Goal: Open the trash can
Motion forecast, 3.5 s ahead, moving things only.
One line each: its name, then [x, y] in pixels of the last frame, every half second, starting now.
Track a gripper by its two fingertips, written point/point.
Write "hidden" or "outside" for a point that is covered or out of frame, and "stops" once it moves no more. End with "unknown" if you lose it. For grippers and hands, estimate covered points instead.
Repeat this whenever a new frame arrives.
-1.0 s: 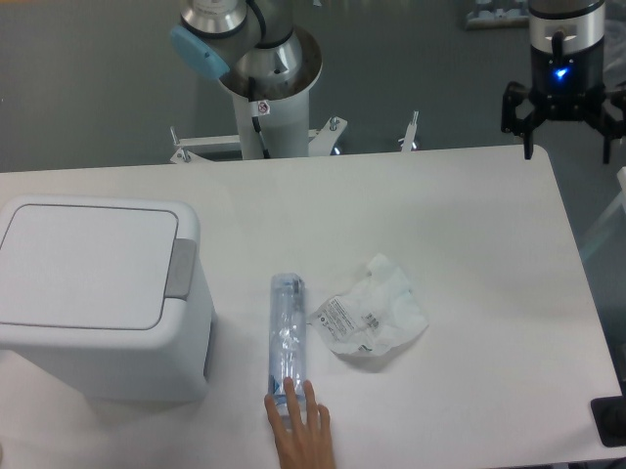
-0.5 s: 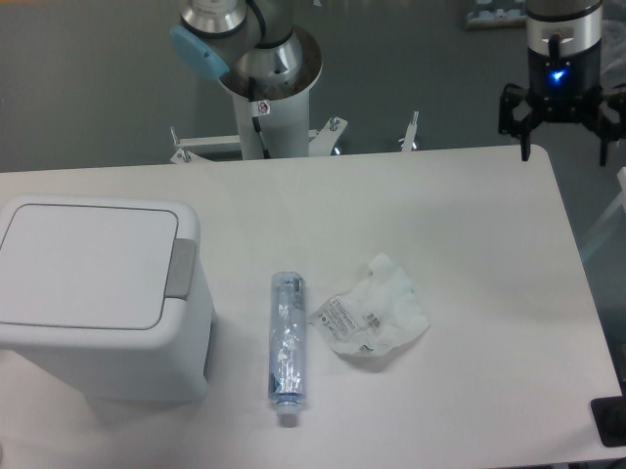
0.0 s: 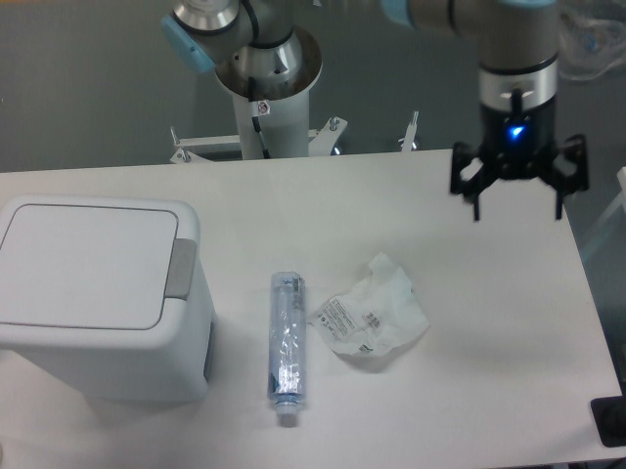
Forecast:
white trash can lid: [86, 266] [86, 266] [86, 266] [86, 266] [86, 266] [69, 258] [44, 246] [18, 234]
gripper: [570, 200]/[495, 199] [456, 264]/[376, 275] [329, 270]/[249, 274] [282, 264]/[204, 265] [267, 270]/[191, 270] stops

